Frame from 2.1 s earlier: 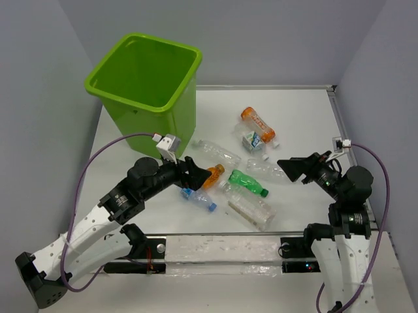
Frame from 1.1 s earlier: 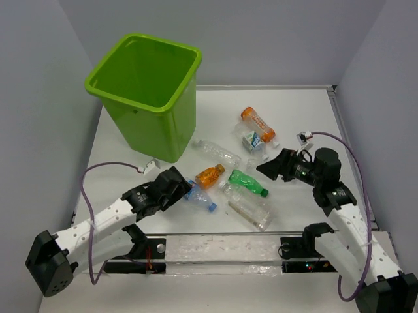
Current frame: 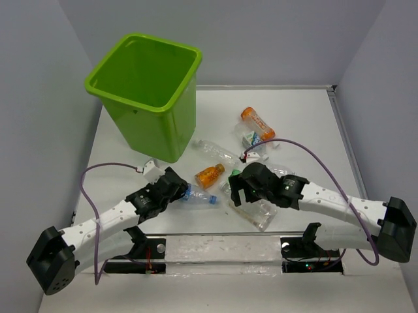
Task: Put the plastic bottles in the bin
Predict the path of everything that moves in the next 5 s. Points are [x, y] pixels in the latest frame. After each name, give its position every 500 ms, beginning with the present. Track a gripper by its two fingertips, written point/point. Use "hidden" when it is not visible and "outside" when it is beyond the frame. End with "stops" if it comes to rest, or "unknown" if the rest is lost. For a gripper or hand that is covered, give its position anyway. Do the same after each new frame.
small clear bottle with blue cap: [194, 195] [188, 185] [178, 147] [159, 91] [155, 90] hidden hidden hidden hidden hidden hidden
large clear bottle with beige label: [248, 205] [248, 205] [246, 206] [245, 207] [244, 205] [224, 157] [183, 75] [156, 53] hidden hidden hidden
robot's left gripper: [173, 190]/[185, 181] [166, 176]/[179, 169] [152, 137]/[167, 132] [136, 74]/[155, 65] [113, 57]/[132, 44] [115, 71]/[140, 60] [158, 153]/[175, 153] [171, 177]/[186, 177] [192, 184]/[210, 187] [203, 170]/[224, 176] [199, 170]/[218, 177]
robot's right gripper: [233, 196]/[253, 188] [234, 200]/[255, 189] [231, 205]/[250, 193] [227, 205]/[242, 195] [231, 203]/[247, 192] [220, 160]/[237, 146] [165, 48]/[192, 36] [144, 36]/[167, 28] [185, 60]/[208, 44] [243, 165]/[261, 157] [248, 182]/[266, 177]

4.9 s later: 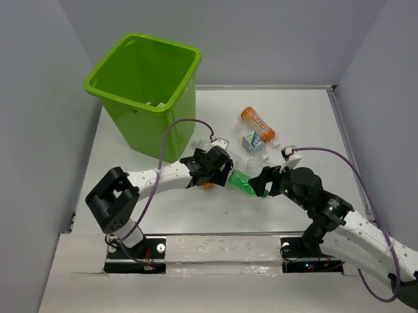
small orange bottle: [211, 177] [210, 178] [210, 165] [167, 88] [150, 69] [155, 100] stops
green bottle: [248, 183] [248, 183] [248, 185] [241, 190] [227, 169] [194, 107] hidden hidden hidden hidden hidden
robot's left gripper: [201, 170]/[221, 177] [199, 176]/[215, 181] [199, 165]/[217, 170] [171, 91]/[193, 91] [141, 76]/[164, 67] [122, 112]/[147, 111] [162, 167]/[179, 167] [185, 176]/[202, 176] [205, 176]/[223, 168] [212, 160]/[228, 149] [212, 159]/[223, 151]
robot's right gripper: [249, 179]/[266, 175] [242, 187]/[262, 182] [235, 185]/[255, 179] [237, 192]/[251, 187] [229, 184]/[242, 178] [188, 113]/[205, 103] [132, 65]/[155, 50] [180, 85]/[203, 69] [255, 155]/[275, 152] [254, 174]/[272, 172] [253, 177]/[271, 176]

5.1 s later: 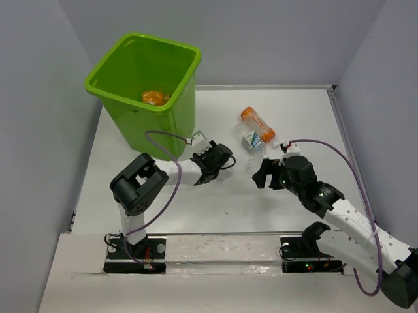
clear bottle with white cap: [217, 154] [230, 160] [203, 113] [153, 73] [132, 58] [151, 104] hidden hidden hidden hidden hidden
clear bottle with blue-and-white cap: [271, 172] [271, 172] [271, 173] [272, 176] [275, 179] [280, 164] [229, 113] [157, 50] hidden hidden hidden
robot's left gripper: [212, 161]/[222, 154] [223, 165]/[237, 163] [201, 116]/[216, 115] [141, 75]/[157, 68] [127, 57]/[142, 47] [131, 55]/[156, 42] [151, 113]/[173, 116] [176, 166]/[191, 174] [201, 176]/[217, 183] [225, 164]/[245, 160] [235, 144]/[254, 137]
robot's right gripper: [253, 175]/[272, 174] [268, 162]/[284, 174] [276, 165]/[285, 184] [276, 161]/[283, 181] [280, 171]/[286, 185] [278, 149]/[286, 159] [220, 75]/[232, 75] [148, 38]/[162, 32] [160, 53]/[180, 45] [268, 81]/[287, 82] [263, 113]/[281, 112]

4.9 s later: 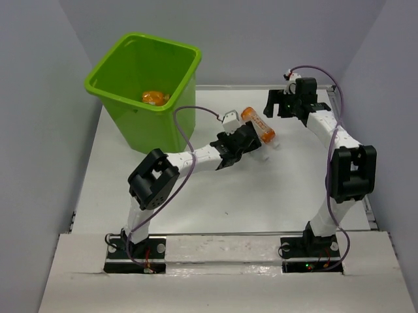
clear bottle with blue-green label: [251, 140] [258, 137] [254, 138] [252, 145] [249, 149] [247, 151] [247, 153] [262, 125] [150, 56] hidden hidden
tall bottle with orange label: [259, 126] [264, 122] [259, 120] [259, 125] [259, 132] [260, 133] [274, 132] [299, 108] [283, 89] [197, 68] [148, 44]
robot's left gripper: [237, 145]/[256, 138] [238, 138]/[256, 131] [236, 139]/[253, 132] [232, 146]/[250, 139] [231, 147]/[248, 138] [235, 144]/[252, 135] [237, 144]/[251, 138] [252, 113]/[270, 109] [131, 48]/[150, 33] [117, 66]/[139, 51] [84, 112]/[107, 101]
robot's right gripper: [264, 112]/[282, 111] [255, 122]/[271, 121] [259, 120]/[268, 119] [262, 127]/[269, 128] [257, 133]/[272, 135] [256, 144]/[265, 146] [268, 139]/[278, 141] [290, 116]/[303, 117] [273, 101]/[285, 99] [195, 86]/[207, 79] [143, 57]/[156, 51]

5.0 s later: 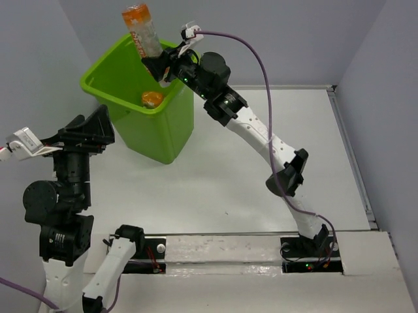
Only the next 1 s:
tall bottle with orange label: [148, 44] [149, 98] [150, 103]
robot's left gripper: [84, 112]/[107, 102] [95, 111]/[119, 103] [150, 136]/[169, 142]
robot's right gripper: [143, 57]/[156, 51] [149, 66]/[171, 54] [283, 127]/[284, 127]

